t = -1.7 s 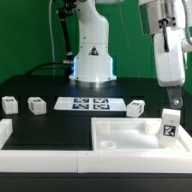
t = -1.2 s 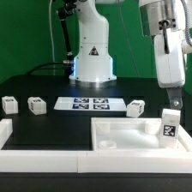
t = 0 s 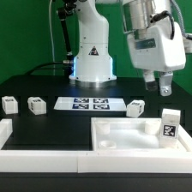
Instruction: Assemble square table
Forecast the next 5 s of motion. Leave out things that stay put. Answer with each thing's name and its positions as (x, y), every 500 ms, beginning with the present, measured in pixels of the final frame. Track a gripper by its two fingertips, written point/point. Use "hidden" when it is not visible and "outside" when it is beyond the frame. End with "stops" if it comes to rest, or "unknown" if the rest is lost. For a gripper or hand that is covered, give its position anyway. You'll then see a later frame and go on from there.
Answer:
white table leg with tags: (135, 109) (135, 109) (135, 109) (135, 109) (135, 109) (135, 109) (135, 109) (135, 109) (135, 108) (134, 108) (128, 101)
gripper: (153, 90)/(164, 94) (133, 92)/(154, 95) (126, 96)/(153, 96) (120, 100)/(147, 100) (119, 98)/(143, 100) (119, 100)/(142, 103) (121, 103)/(144, 106) (123, 107)/(144, 111) (128, 108)/(138, 110) (128, 109)/(137, 110) (118, 86)/(128, 87)

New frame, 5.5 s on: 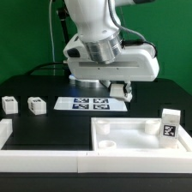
white table leg with tags: (121, 92) (121, 90) (122, 88) (121, 88) (114, 96) (107, 110) (107, 120) (109, 123) (112, 126) stops
gripper: (114, 91)/(126, 91) (111, 83)/(125, 83) (108, 81)/(123, 80) (115, 76)/(131, 76) (102, 84)/(119, 85) (98, 98)/(115, 99) (99, 107)/(116, 108) (101, 111)/(118, 112) (92, 111)/(127, 113) stops

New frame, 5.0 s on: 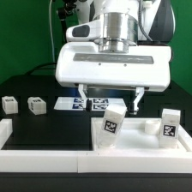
white square tabletop: (139, 136) (139, 136) (139, 136) (140, 136) (142, 135) (143, 136) stops
white table leg with tags: (170, 129) (170, 129) (170, 129) (172, 129) (174, 128) (175, 129) stops
gripper: (91, 111)/(128, 113) (96, 109)/(133, 110) (98, 111)/(136, 112) (94, 117)/(132, 119) (105, 117)/(121, 120) (104, 117)/(114, 120) (113, 116)/(115, 120) (113, 115)/(121, 122) (109, 114)/(132, 121) (90, 119)/(121, 123) (93, 119)/(127, 121)

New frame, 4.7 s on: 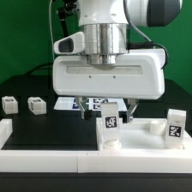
white table leg with tags: (110, 124) (110, 124) (108, 124) (113, 124) (114, 125) (114, 125) (114, 125) (113, 125) (112, 125) (113, 126) (114, 126)
gripper: (90, 120)/(123, 123) (96, 119)/(124, 122) (105, 120)/(117, 122) (117, 121)/(124, 125) (119, 121)/(122, 126) (110, 116)/(129, 126) (100, 118)/(134, 121) (103, 117)/(127, 118) (104, 118)/(117, 121) (107, 118)/(110, 122) (109, 116)/(117, 124)

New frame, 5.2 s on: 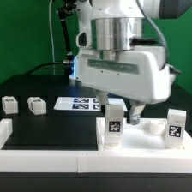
gripper: (108, 114)/(130, 122) (98, 114)/(130, 118) (94, 119)/(130, 120) (109, 121)/(130, 121) (109, 121)/(123, 123) (117, 122)/(120, 126) (116, 119)/(125, 126) (107, 118)/(135, 123) (103, 121)/(131, 123) (108, 121)/(123, 123) (110, 121)/(115, 125)

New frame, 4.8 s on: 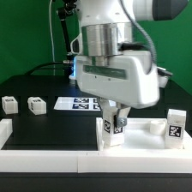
gripper: (109, 121)/(120, 124) (111, 121)/(113, 125) (100, 120)/(124, 126) (94, 123)/(132, 123) (104, 123)/(120, 124) (103, 122)/(114, 125) (106, 121)/(106, 125) (105, 118)/(127, 125) (99, 121)/(133, 125) (105, 122)/(125, 124) (105, 122)/(119, 125)

